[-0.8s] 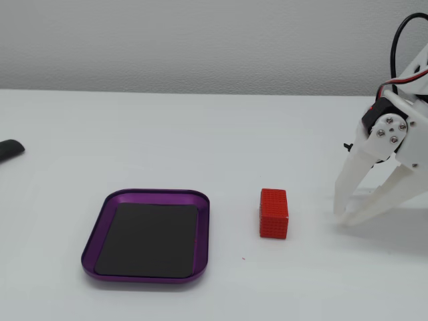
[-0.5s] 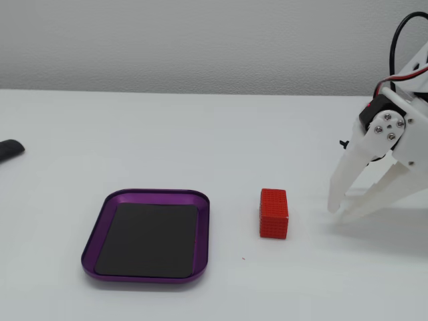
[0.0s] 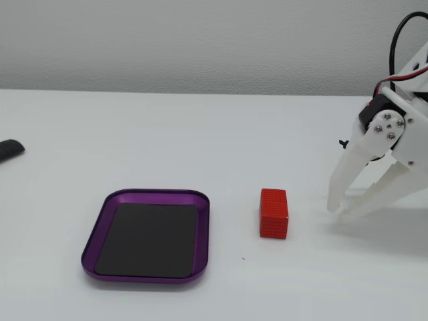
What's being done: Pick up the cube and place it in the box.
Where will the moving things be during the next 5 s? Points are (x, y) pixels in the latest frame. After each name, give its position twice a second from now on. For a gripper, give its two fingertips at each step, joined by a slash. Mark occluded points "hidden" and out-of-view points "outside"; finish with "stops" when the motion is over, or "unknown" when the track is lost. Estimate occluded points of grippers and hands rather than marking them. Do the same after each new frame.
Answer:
red block: (274, 213) (274, 213) (274, 213) (274, 213) (275, 213) (238, 122) (198, 143) (170, 177) (143, 204) (117, 232) (112, 237)
white robot gripper: (332, 211)/(340, 220) (324, 191)/(336, 198) (247, 182)/(312, 197) (233, 198)/(300, 216) (254, 206)/(294, 215) (218, 113)/(252, 132) (176, 129)/(216, 149) (170, 107)/(210, 136) (173, 68)/(209, 108) (176, 29)/(209, 80) (247, 127)/(276, 164)

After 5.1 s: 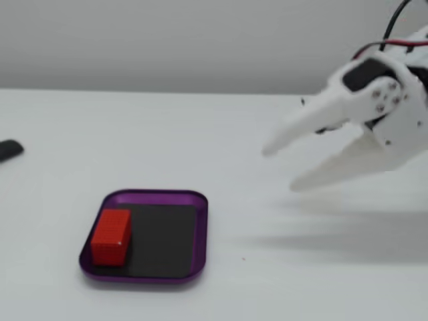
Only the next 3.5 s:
white robot gripper: (264, 153)/(292, 187) (307, 203)/(346, 226) (345, 225)/(354, 233) stops

